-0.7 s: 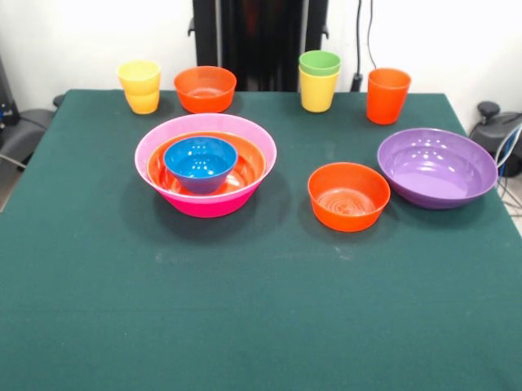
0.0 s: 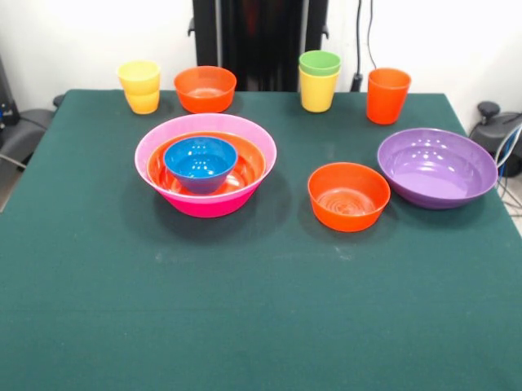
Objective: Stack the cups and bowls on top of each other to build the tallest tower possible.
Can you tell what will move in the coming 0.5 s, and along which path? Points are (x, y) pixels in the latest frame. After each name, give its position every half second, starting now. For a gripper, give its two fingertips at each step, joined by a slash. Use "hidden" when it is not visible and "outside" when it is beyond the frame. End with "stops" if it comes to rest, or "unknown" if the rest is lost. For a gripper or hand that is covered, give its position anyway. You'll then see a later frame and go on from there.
gripper: outside (217, 2)/(197, 4)

